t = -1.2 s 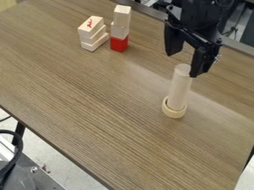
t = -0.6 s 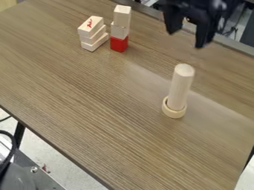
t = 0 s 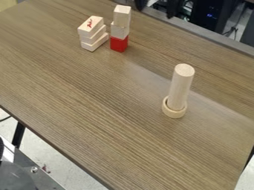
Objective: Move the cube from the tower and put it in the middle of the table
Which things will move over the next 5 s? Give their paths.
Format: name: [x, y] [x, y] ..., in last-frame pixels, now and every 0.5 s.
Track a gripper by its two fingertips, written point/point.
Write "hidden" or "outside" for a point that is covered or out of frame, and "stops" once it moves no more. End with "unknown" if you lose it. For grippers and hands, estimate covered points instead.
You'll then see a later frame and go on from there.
plain wooden cube: [122, 15] [122, 15] [122, 15] [122, 15] [122, 15] [122, 15] [122, 15] [120, 15] [121, 15] [130, 8] [151, 27]
black robot gripper: [140, 10]/[170, 17] [121, 0]/[151, 8] [113, 1]/[143, 7] [106, 1]/[135, 7] [98, 2]/[127, 7] [102, 6]/[129, 10] [106, 9]/[131, 14] [110, 13]/[130, 18] [110, 15]/[130, 18] [119, 7]/[139, 11] [139, 26]/[159, 31]

